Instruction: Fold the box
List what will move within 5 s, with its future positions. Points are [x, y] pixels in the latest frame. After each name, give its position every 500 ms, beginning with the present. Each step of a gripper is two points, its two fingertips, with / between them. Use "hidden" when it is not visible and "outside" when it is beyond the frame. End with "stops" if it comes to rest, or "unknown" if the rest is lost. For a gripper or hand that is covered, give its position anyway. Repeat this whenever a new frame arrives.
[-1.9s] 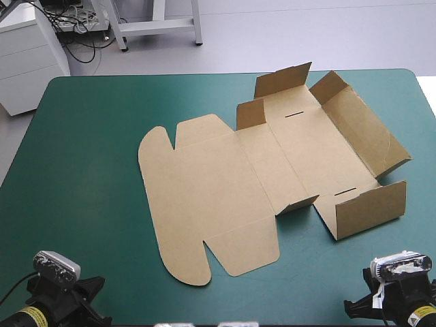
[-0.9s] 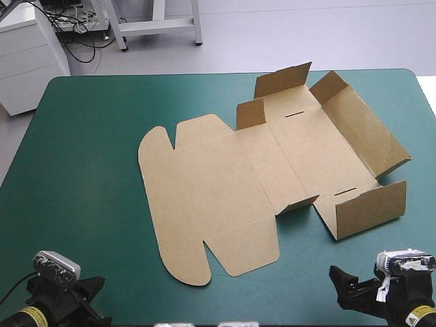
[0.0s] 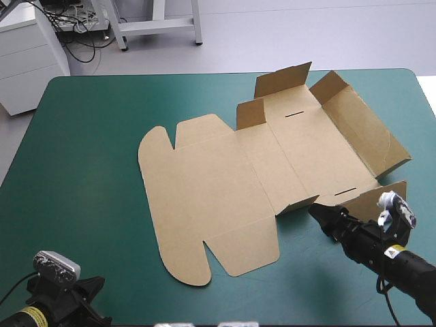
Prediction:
brown cardboard box: [266, 176] [266, 176] [266, 176] [264, 174] [255, 163] [249, 164] [247, 175] [230, 190] [234, 192] [246, 199] [250, 214]
right gripper: [312, 206]/[310, 211] [294, 187]/[310, 215] [294, 183]/[306, 215] [298, 189]/[301, 199] [303, 172]/[304, 178] [309, 154]/[309, 158] [309, 140]/[310, 143] [279, 133]/[281, 135] [254, 127]/[255, 130] [246, 129]/[246, 132] [244, 139]/[246, 136]

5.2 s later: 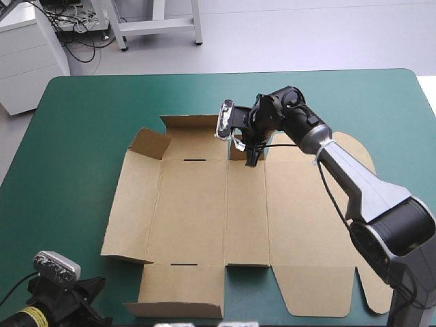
left gripper: [102, 279]/[102, 283] [102, 279]/[102, 283] [102, 279]/[102, 283] [102, 279]/[102, 283] [93, 270]/[94, 274] [87, 236]/[89, 241] [101, 201]/[103, 206] [90, 182]/[91, 188] [79, 185]/[79, 191] [91, 193]/[90, 199] [111, 203]/[107, 211]
right gripper: [245, 144]/[248, 138] [264, 134]/[275, 120] [325, 124]/[335, 112] [363, 171]/[369, 161] [370, 231]/[372, 224] [374, 247]/[376, 240] [369, 255]/[371, 249] stops

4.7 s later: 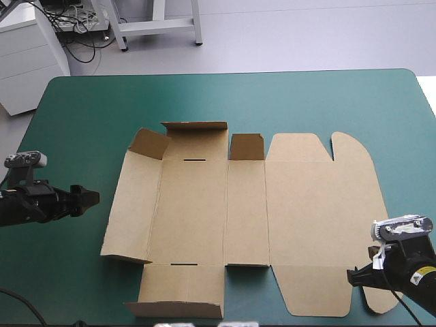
brown cardboard box: [252, 219] [252, 219] [252, 219] [252, 219] [252, 219] [248, 216] [250, 214] [250, 215] [248, 222] [248, 230] [242, 235]
left gripper: [97, 196]/[96, 201] [117, 207]/[111, 216] [137, 218]/[126, 230] [143, 222]/[131, 236] [143, 223]/[134, 234] [137, 218]/[135, 221] [148, 172]/[148, 176] [168, 140]/[170, 143] [200, 138]/[201, 141] [209, 142]/[209, 146] [203, 150]/[203, 154]
right gripper: [370, 255]/[372, 249] [370, 255]/[372, 249] [370, 255]/[372, 249] [370, 255]/[372, 249] [370, 255]/[372, 249] [370, 254]/[372, 248] [387, 243]/[389, 237] [401, 235]/[403, 229] [404, 235]/[406, 229] stops

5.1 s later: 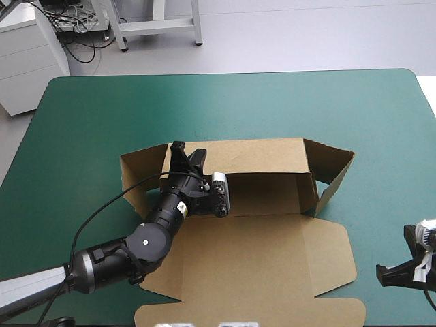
brown cardboard box: [241, 236] [238, 242] [238, 243] [238, 243] [236, 243] [234, 243] [232, 243] [231, 243] stops
right gripper: [405, 234]/[407, 228] [402, 230]/[404, 224] [383, 193]/[384, 187] [364, 153]/[363, 134] [339, 145]/[340, 133] [326, 157]/[326, 151] [321, 183]/[320, 176] [313, 202]/[311, 195] [301, 212]/[299, 206] [287, 212]/[285, 207] [281, 201]/[279, 197]

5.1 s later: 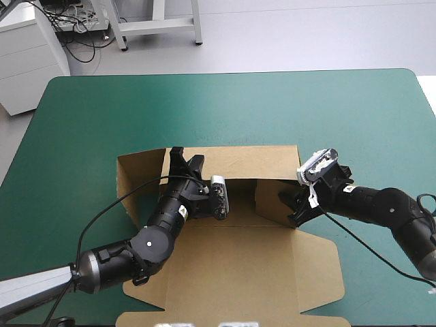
brown cardboard box: [228, 243] [230, 243] [244, 241] [249, 236] [253, 231] [253, 231] [252, 231] [256, 227] [259, 221] [255, 219] [255, 219]
left gripper: [200, 157]/[199, 161] [200, 159]/[199, 163] [221, 152]/[217, 172] [202, 157]/[209, 183] [181, 163]/[199, 194] [80, 167]/[96, 184] [82, 182]/[92, 194] [85, 184]/[94, 194] [85, 183]/[93, 194] [82, 182]/[90, 191] [81, 182]/[89, 191]
right gripper: [281, 198]/[279, 194] [291, 194]/[292, 185] [297, 188]/[301, 178] [298, 177]/[302, 170] [300, 166]/[302, 161] [300, 166]/[302, 161] [302, 166]/[306, 162] [301, 152]/[305, 150] [291, 129]/[296, 129] [280, 127]/[290, 126] [296, 112]/[303, 112]

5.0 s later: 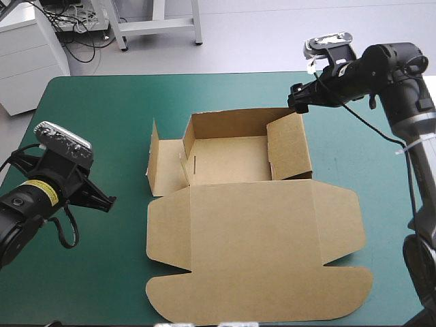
brown cardboard box: [255, 219] [255, 219] [255, 219] [255, 219] [272, 214] [311, 203] [322, 199] [310, 198] [298, 196] [287, 191] [285, 188]
left gripper: [81, 182]/[89, 191] [80, 182]/[88, 191] [80, 182]/[88, 191] [79, 183]/[87, 193] [80, 184]/[88, 194] [85, 184]/[93, 194] [96, 184]/[102, 193] [113, 184]/[114, 191] [130, 181]/[129, 186] [149, 172]/[149, 177] [158, 167]/[157, 172]
right gripper: [296, 111]/[304, 111] [291, 133]/[300, 131] [286, 150]/[299, 145] [288, 152]/[301, 146] [317, 142]/[323, 140] [372, 129]/[378, 127] [389, 122]/[395, 120] [379, 120]/[385, 117] [369, 118]/[374, 115] [359, 114]/[364, 111] [356, 111]/[361, 108]

